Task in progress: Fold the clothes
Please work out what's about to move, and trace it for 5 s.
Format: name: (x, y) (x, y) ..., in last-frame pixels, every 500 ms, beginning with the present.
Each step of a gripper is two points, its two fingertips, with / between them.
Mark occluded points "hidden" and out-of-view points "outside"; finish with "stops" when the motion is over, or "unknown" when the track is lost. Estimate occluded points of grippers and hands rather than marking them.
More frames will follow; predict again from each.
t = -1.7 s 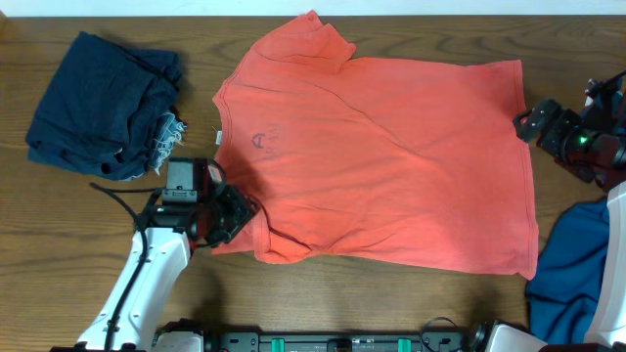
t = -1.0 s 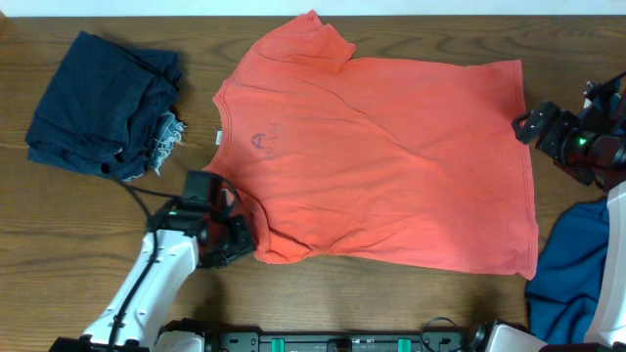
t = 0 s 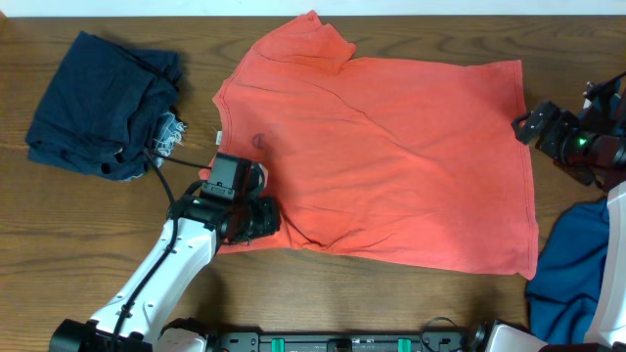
robot's left gripper: (280, 218)/(281, 218) (272, 226)/(292, 221) (299, 213)/(300, 213) (275, 212)/(286, 211) (276, 229)/(277, 229) (301, 214)/(305, 213) (273, 201)/(274, 201) (295, 216)/(296, 216) (299, 209)/(300, 209) (282, 220)/(282, 220) (296, 199)/(297, 199)

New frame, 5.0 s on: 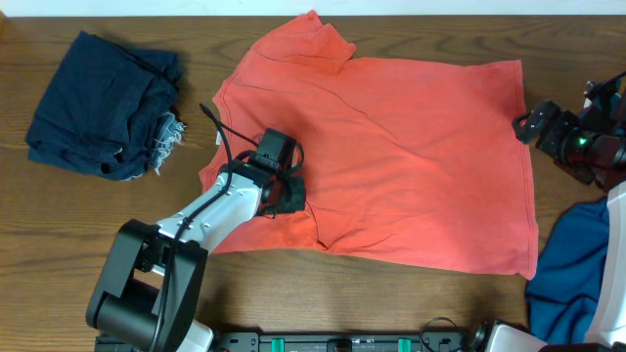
coral red t-shirt: (377, 158) (377, 158) (377, 158) (377, 158) (377, 158) (377, 158) (377, 158) (376, 159) (373, 159) (367, 161) (361, 159)
robot's left gripper: (296, 199)/(297, 199) (287, 197)/(297, 197) (214, 241)/(234, 235) (212, 250)/(230, 242) (214, 248)/(231, 239) (223, 246)/(224, 246) (223, 247)/(224, 247) (223, 249)/(224, 248) (221, 253)/(222, 253) (214, 254)/(215, 254) (207, 244)/(209, 244)
robot's right gripper: (515, 121)/(556, 149) (514, 121)/(555, 150) (511, 151)/(555, 181) (483, 189)/(522, 219) (484, 191)/(523, 221) (489, 202)/(526, 232) (519, 249)/(534, 270) (520, 264)/(527, 278) (537, 261)/(537, 261) (560, 236)/(560, 236) (571, 210)/(571, 210)

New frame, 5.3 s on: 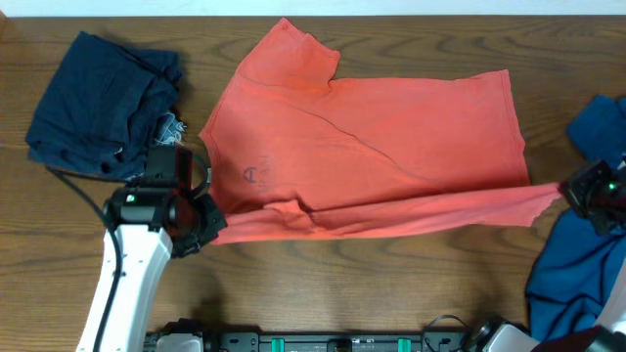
robot's left gripper: (210, 231)/(211, 230) (208, 210)/(209, 209) (208, 202)/(209, 202) (200, 202)/(219, 192) (209, 215)/(232, 206) (209, 225)/(233, 218) (216, 197)/(220, 196) (224, 180)/(232, 177) (276, 196)/(277, 196) (281, 185)/(288, 185) (237, 206)/(255, 206)
robot's right gripper: (563, 187)/(563, 187) (547, 162)/(547, 162) (525, 155)/(525, 155) (519, 139)/(533, 160) (509, 174)/(524, 192) (510, 202)/(528, 223) (505, 203)/(524, 224) (504, 199)/(523, 221) (504, 198)/(523, 221) (504, 196)/(523, 220) (498, 203)/(520, 228)

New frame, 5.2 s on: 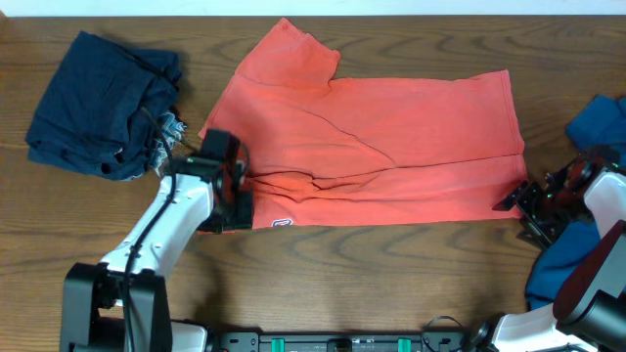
coral red t-shirt: (357, 147) (357, 147) (356, 164) (354, 186) stops
robot's left gripper: (226, 224)/(247, 223) (204, 232)/(222, 227) (193, 256)/(194, 256) (175, 255)/(196, 243) (211, 204)/(213, 203) (222, 117)/(234, 116) (250, 71)/(273, 74) (248, 75)/(272, 78) (258, 86)/(259, 86) (248, 77)/(255, 78) (242, 43)/(263, 47)
robot's right gripper: (495, 209)/(517, 234) (504, 202)/(508, 208) (515, 252)/(515, 252) (521, 239)/(540, 260) (508, 221)/(516, 230) (519, 109)/(537, 122) (508, 116)/(527, 132) (508, 118)/(526, 133) (509, 119)/(526, 134) (522, 111)/(543, 125) (521, 112)/(545, 128)

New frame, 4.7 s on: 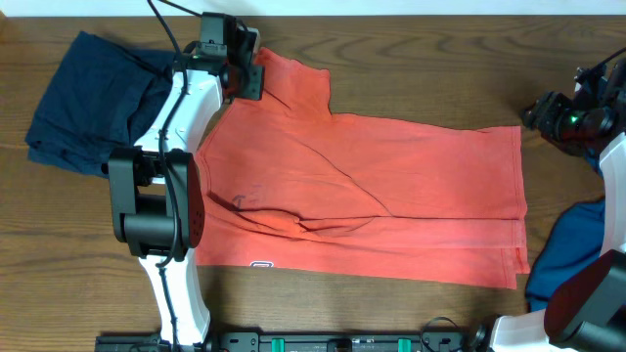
robot's left gripper: (241, 77)/(261, 80) (246, 46)/(267, 50) (259, 62)/(271, 65) (255, 63)/(276, 68) (264, 69)/(266, 70) (262, 70)/(263, 71) (267, 112)/(267, 112) (254, 79)/(277, 83) (248, 100)/(271, 103) (246, 97)/(267, 100) (257, 102)/(258, 102)
robot's right gripper: (521, 111)/(544, 127) (521, 113)/(544, 129) (520, 117)/(542, 132) (519, 120)/(541, 134) (519, 120)/(540, 135) (519, 121)/(540, 136) (516, 126)/(538, 142) stops

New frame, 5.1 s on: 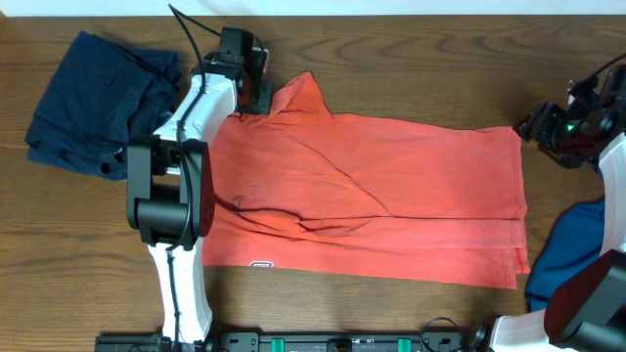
robot's left gripper: (258, 99)/(258, 99) (256, 106)/(257, 106) (245, 133)/(263, 135) (266, 85)/(286, 89) (278, 84)/(296, 86) (280, 96)/(295, 98) (296, 91)/(299, 92) (306, 116)/(309, 116) (297, 142)/(323, 146) (234, 130)/(260, 128) (244, 165)/(263, 161)

